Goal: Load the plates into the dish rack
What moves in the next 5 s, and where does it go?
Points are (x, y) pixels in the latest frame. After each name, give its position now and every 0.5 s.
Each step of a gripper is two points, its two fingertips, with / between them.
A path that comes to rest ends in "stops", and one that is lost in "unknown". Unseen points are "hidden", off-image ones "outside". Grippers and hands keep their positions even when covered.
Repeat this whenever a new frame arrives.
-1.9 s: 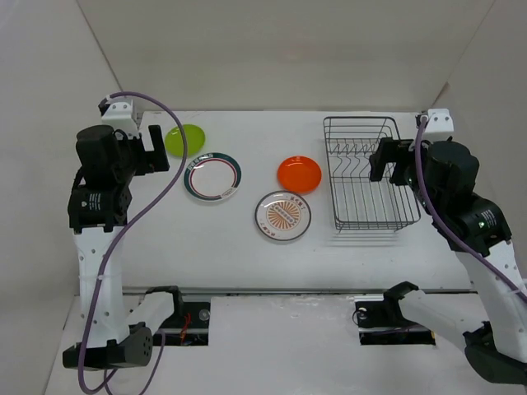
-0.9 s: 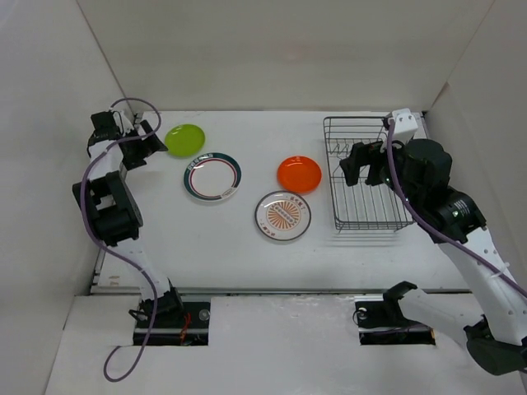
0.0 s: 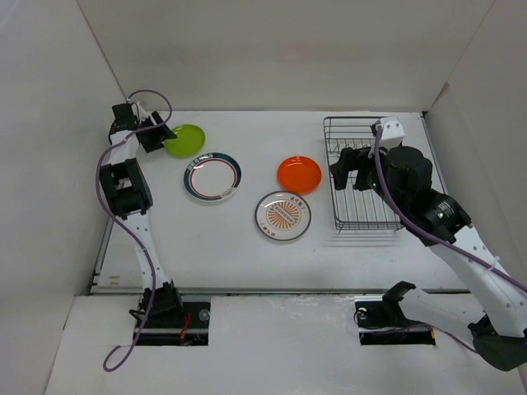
lime green plate: (184, 141) (188, 139) (196, 119) (218, 119) (235, 127) (280, 121) (338, 124) (356, 140) (346, 153) (342, 155) (342, 155)
robot's left gripper: (164, 145)/(175, 137) (170, 143)/(170, 142) (178, 127)/(179, 126) (194, 105)/(195, 105) (215, 122)/(216, 122) (208, 117)/(225, 118) (192, 127)/(218, 128) (192, 134)/(218, 136) (199, 136)/(225, 139) (239, 124)/(262, 132) (266, 158)/(281, 161)
robot's right gripper: (332, 165)/(364, 158) (327, 165)/(359, 159) (309, 165)/(338, 158) (254, 124)/(274, 116) (235, 131)/(252, 126) (258, 130)/(260, 129) (364, 120)/(367, 120) (364, 141)/(367, 141) (355, 146)/(363, 146) (353, 134)/(375, 135) (349, 129)/(376, 130)

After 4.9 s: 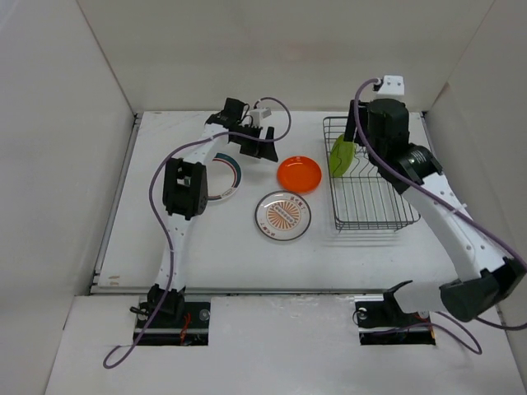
orange plate: (299, 174) (299, 174) (299, 174) (289, 159) (268, 135) (285, 144) (338, 127) (377, 128) (364, 140) (354, 151) (351, 155)
robot's left gripper: (262, 156)/(278, 160) (277, 166)/(289, 169) (284, 169)/(286, 169) (270, 152)/(271, 153) (251, 118)/(252, 119) (258, 133)/(258, 134) (233, 124)/(258, 133) (226, 137)/(252, 145) (212, 135)/(239, 143) (195, 147)/(221, 153) (238, 184)/(255, 197)
robot's right gripper: (353, 123)/(379, 124) (325, 152)/(351, 149) (335, 154)/(362, 152) (326, 161)/(354, 158) (304, 129)/(325, 120) (278, 144)/(280, 142) (375, 102)/(378, 102) (386, 123)/(389, 123) (374, 134)/(376, 134) (359, 139)/(375, 139) (380, 117)/(407, 119)

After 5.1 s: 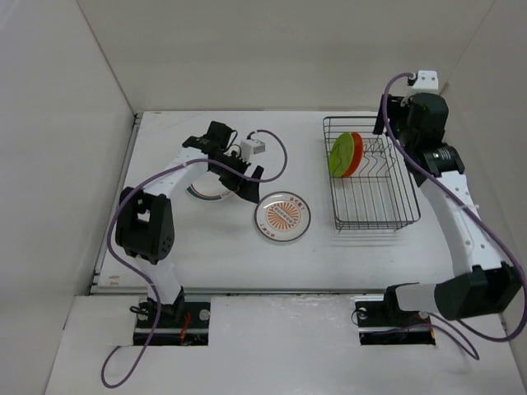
white plate with orange sunburst: (282, 216) (282, 216) (287, 220) (282, 217) (276, 177) (275, 177) (396, 114) (390, 131) (375, 145) (372, 151) (372, 151)
robot's left gripper: (242, 189)/(259, 201) (257, 199)/(268, 206) (269, 210)/(270, 211) (264, 198)/(265, 198) (258, 158)/(258, 159) (250, 154)/(258, 161) (218, 146)/(244, 155) (197, 140)/(225, 147) (178, 154)/(206, 158) (160, 179)/(186, 178) (182, 184)/(197, 182)
robot's right gripper: (380, 116)/(408, 118) (373, 120)/(402, 118) (366, 128)/(392, 126) (340, 137)/(362, 128) (290, 175)/(301, 160) (280, 170)/(281, 169) (415, 112)/(417, 112) (398, 136)/(400, 137) (385, 144)/(392, 145) (382, 137)/(408, 138) (374, 125)/(402, 123)

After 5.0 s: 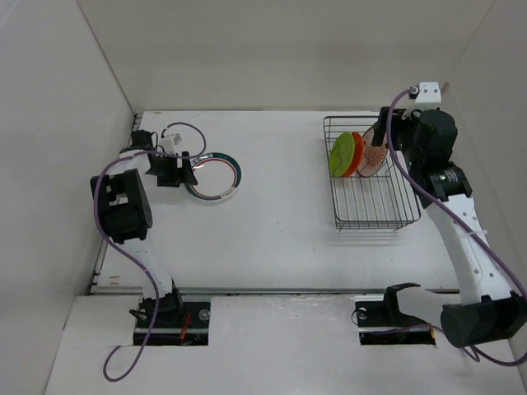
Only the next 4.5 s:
white plate with teal and red rim: (212, 176) (220, 180) (225, 168) (230, 165) (252, 161) (414, 96) (405, 128) (396, 141) (390, 147) (390, 147)
robot's left gripper: (181, 185)/(197, 183) (196, 181)/(197, 180) (197, 157)/(198, 157) (200, 151)/(201, 152) (192, 149)/(207, 153) (179, 151)/(204, 151) (177, 154)/(203, 153) (180, 154)/(204, 154) (180, 154)/(205, 155) (149, 124)/(181, 126)
robot's right gripper: (375, 124)/(404, 123) (340, 141)/(363, 136) (275, 176)/(286, 160) (251, 170)/(259, 153) (268, 152)/(269, 151) (431, 99)/(434, 100) (420, 127)/(422, 128) (410, 137)/(412, 137) (396, 140)/(420, 140) (423, 108)/(463, 115)

